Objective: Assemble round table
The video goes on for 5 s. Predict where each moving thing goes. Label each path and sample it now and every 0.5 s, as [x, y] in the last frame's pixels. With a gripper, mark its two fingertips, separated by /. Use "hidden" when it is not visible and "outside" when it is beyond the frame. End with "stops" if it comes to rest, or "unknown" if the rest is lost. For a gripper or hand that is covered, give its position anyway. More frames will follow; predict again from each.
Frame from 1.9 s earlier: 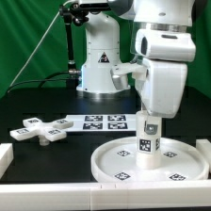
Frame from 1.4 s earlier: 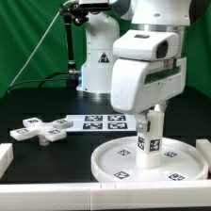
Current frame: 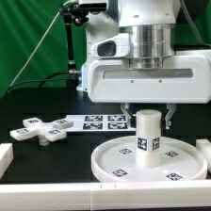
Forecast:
gripper: [137, 128]/[161, 128] [138, 126]/[160, 129] [142, 126]/[157, 130] [138, 125]/[160, 131] [133, 127]/[168, 128] [133, 129]/[172, 126] [135, 131]/[170, 124] [142, 131]/[164, 122] [148, 134]/[156, 123] [152, 134]/[151, 123] [151, 132]/[151, 125]

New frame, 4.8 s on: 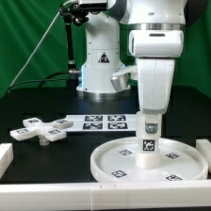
gripper: [152, 132]/[151, 125] [148, 132]/[153, 125] [142, 131]/[157, 126] [139, 130]/[160, 127] [136, 129]/[161, 128] [132, 129]/[164, 129] [121, 112]/[157, 110] [118, 109]/[154, 107] [72, 107]/[107, 104] [67, 108]/[102, 105] [28, 109]/[62, 108]

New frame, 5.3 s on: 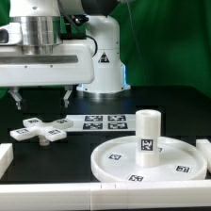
white cross-shaped table base: [42, 130] [42, 130] [42, 130] [42, 130] [42, 130] [42, 130] [42, 130] [48, 127] [74, 114] [100, 102] [120, 94]
gripper: [25, 109]/[59, 108] [19, 117]/[50, 117] [21, 121]/[53, 121] [24, 125]/[56, 124] [26, 126]/[57, 126] [26, 128]/[57, 128] [27, 130]/[58, 130] [32, 131]/[53, 131] [45, 129]/[67, 128] [97, 107]/[121, 106] [103, 96]/[128, 94]

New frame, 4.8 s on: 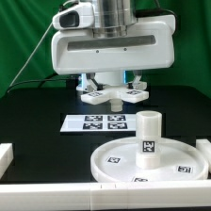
white cylindrical table leg: [149, 140] [149, 140] [149, 140] [149, 140] [146, 140] [142, 140] [141, 139] [141, 140] [143, 140] [145, 140] [148, 140]
white round tabletop: [149, 163] [149, 163] [149, 163] [150, 163] [146, 163] [143, 162] [142, 162] [142, 162] [144, 163] [146, 163] [148, 163]
white cross-shaped table base: [115, 94] [127, 92] [152, 95] [155, 97] [150, 102] [145, 107] [142, 109] [143, 109] [145, 109] [146, 110] [149, 110]
gripper: [103, 95]/[128, 94] [110, 94]/[136, 92] [136, 97]/[164, 95] [138, 98]/[165, 96] [134, 102]/[161, 100] [129, 111]/[155, 109] [127, 112]/[153, 109] [126, 112]/[153, 109] [127, 111]/[153, 112] [137, 110]/[156, 113] [142, 109]/[156, 114]

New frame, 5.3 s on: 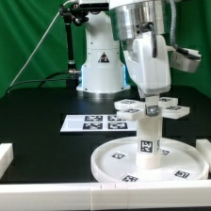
gripper: [148, 109]/[153, 115] [155, 109]/[145, 115] [156, 103]/[142, 112] [158, 91]/[146, 98] [145, 93]/[162, 96] [138, 97]/[168, 95] [133, 96]/[174, 91] [131, 99]/[169, 90] [133, 100]/[162, 89] [140, 106]/[164, 95] [136, 112]/[160, 101]

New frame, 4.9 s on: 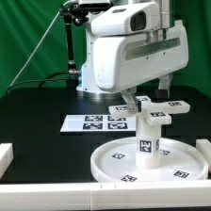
white cylindrical table leg: [148, 140] [148, 140] [146, 140] [145, 140] [145, 140] [144, 140] [145, 140] [146, 140] [147, 140] stops
white round tabletop: [149, 163] [149, 163] [147, 163] [146, 163] [146, 163] [145, 163] [146, 163] [147, 163] [148, 163] stops
white cross-shaped table base: [149, 111] [149, 111] [147, 110] [146, 110] [145, 111] [143, 111] [145, 111] [147, 111] [148, 111] stops
gripper: [138, 111]/[160, 101] [135, 114]/[158, 103] [136, 116]/[155, 107] [136, 115]/[154, 108] [132, 115]/[157, 110] [130, 114]/[157, 112] [135, 112]/[156, 114] [138, 111]/[154, 115] [149, 110]/[150, 115] [149, 102]/[149, 109] [150, 95]/[153, 100]

